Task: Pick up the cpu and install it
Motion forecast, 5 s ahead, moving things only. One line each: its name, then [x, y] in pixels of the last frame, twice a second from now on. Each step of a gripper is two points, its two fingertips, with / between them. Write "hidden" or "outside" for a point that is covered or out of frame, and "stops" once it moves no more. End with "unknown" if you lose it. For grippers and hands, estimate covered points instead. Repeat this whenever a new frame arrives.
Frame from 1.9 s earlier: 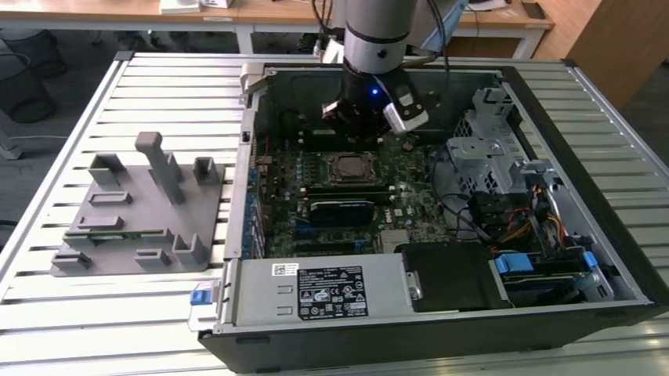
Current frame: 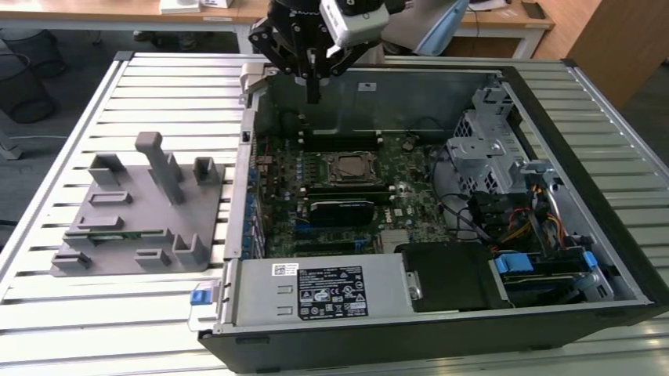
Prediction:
gripper: [315, 106]/[314, 106] [318, 109]/[317, 109] [321, 114]/[321, 114] [329, 116]/[329, 116] [334, 115]/[334, 115] [337, 119]/[337, 119] [339, 122]/[339, 122] [342, 124]/[342, 124] [344, 129]/[343, 129] [343, 133]/[343, 133] [343, 137]/[343, 137]

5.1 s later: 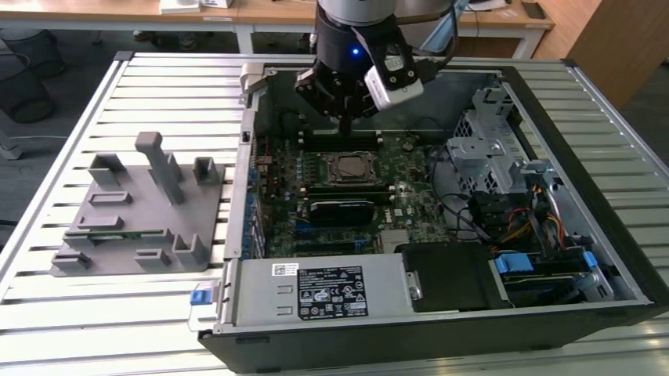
gripper: [344, 138]/[343, 138] [348, 141]/[348, 141] [349, 145]/[349, 145] [349, 148]/[348, 148] [349, 150]/[349, 150] [349, 154]/[349, 154] [349, 158]/[349, 158] [349, 161]/[349, 161] [350, 159]/[349, 159] [349, 162]/[349, 162] [349, 165]/[349, 165]

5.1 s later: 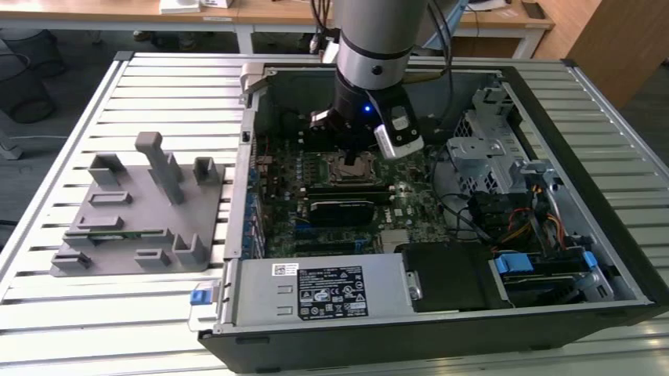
gripper: [349, 166]/[349, 166] [349, 169]/[349, 169] [349, 172]/[349, 172] [348, 175]/[348, 175] [344, 177]/[344, 177] [343, 180]/[342, 180] [342, 181]/[342, 181] [341, 181]/[341, 181] [339, 182]/[339, 182] stops

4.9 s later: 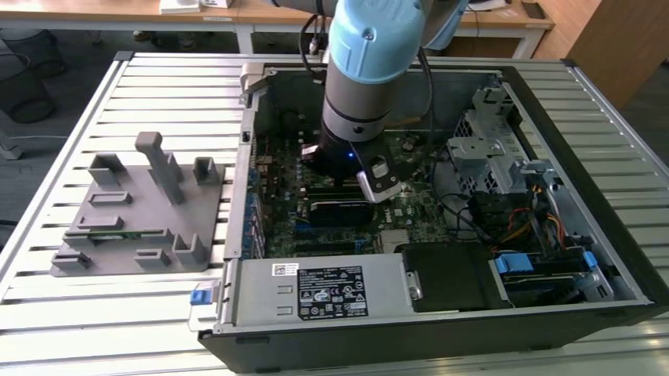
gripper: [338, 186]/[337, 186] [335, 186]/[334, 186] [333, 187]/[332, 187] [331, 186]/[331, 186] [330, 186]/[329, 186] [329, 185]/[328, 185] [328, 185]/[328, 185] [327, 185]/[327, 185] [327, 184]/[326, 184] [326, 183]/[326, 183] [327, 176]/[326, 176]

